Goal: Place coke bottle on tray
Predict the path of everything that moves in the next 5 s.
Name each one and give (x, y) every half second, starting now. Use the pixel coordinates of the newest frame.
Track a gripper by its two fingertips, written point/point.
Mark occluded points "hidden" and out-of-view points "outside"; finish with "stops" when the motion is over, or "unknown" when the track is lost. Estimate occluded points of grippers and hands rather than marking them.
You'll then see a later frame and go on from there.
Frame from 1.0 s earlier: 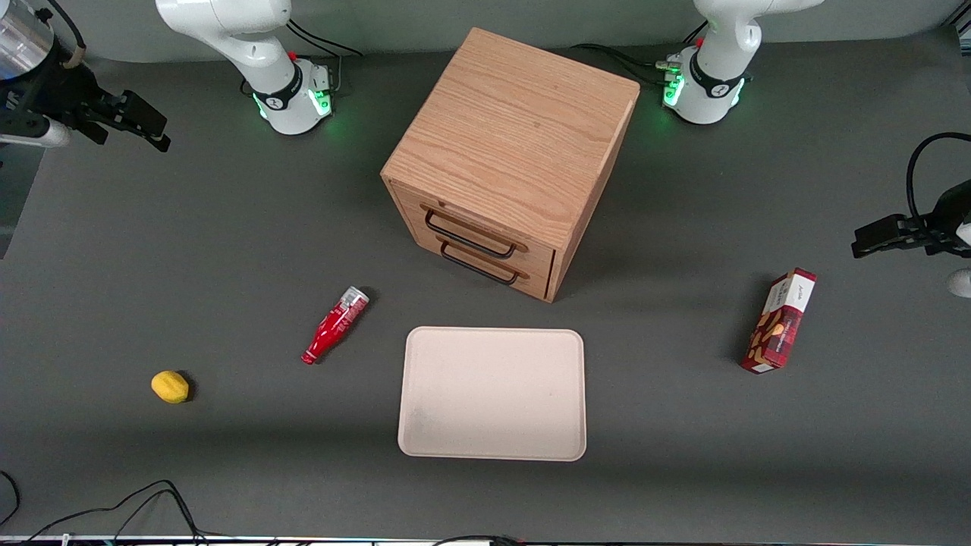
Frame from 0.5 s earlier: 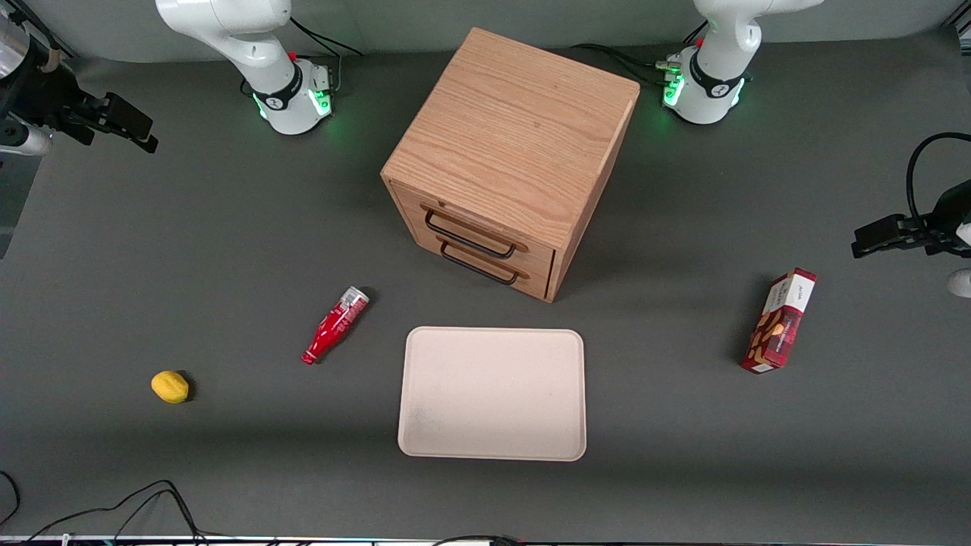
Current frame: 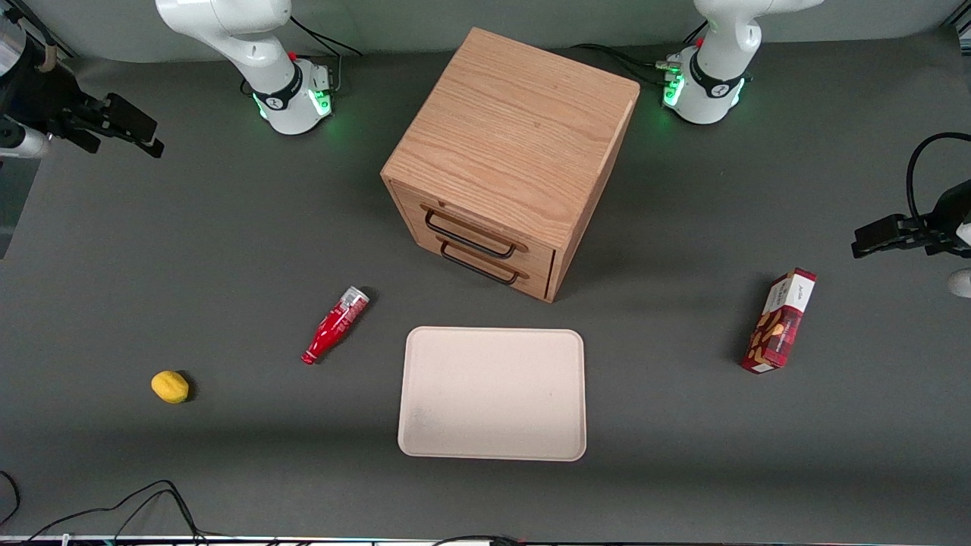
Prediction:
red coke bottle: (337, 323) (337, 323) (337, 323) (337, 323) (337, 323) (339, 324) (343, 327) (348, 330) (381, 357) (420, 375) (422, 376)
gripper: (102, 150)/(160, 154) (206, 234)/(252, 256) (292, 296)/(323, 324) (312, 306)/(340, 331) (320, 309)/(347, 334) (332, 314)/(348, 329) (319, 316)/(337, 329) (297, 312)/(324, 319) (378, 356)/(402, 360) (413, 368)/(434, 373) (414, 369)/(435, 374)

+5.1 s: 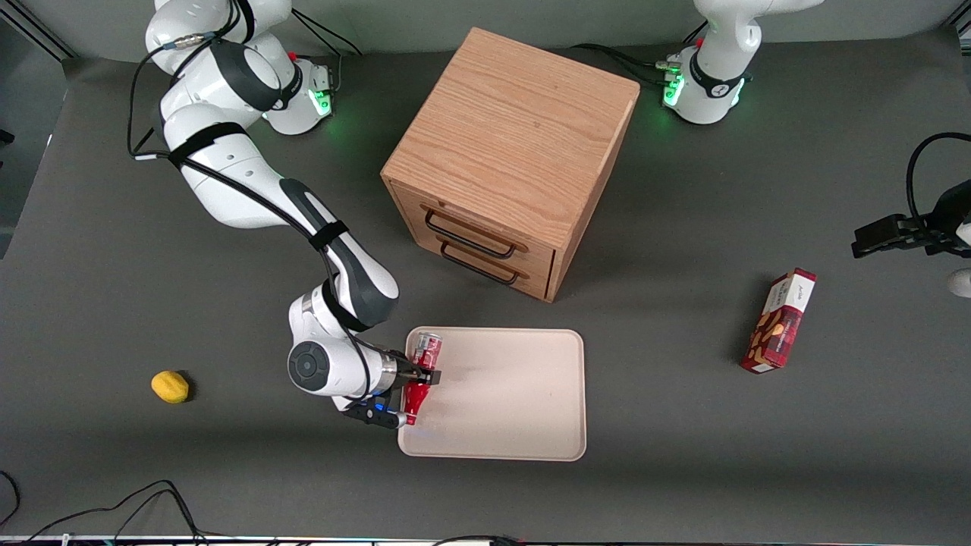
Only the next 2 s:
gripper: (411, 369)/(437, 375) (404, 369)/(440, 378) (379, 380)/(419, 388) (249, 302)/(302, 312) (116, 187)/(173, 199)

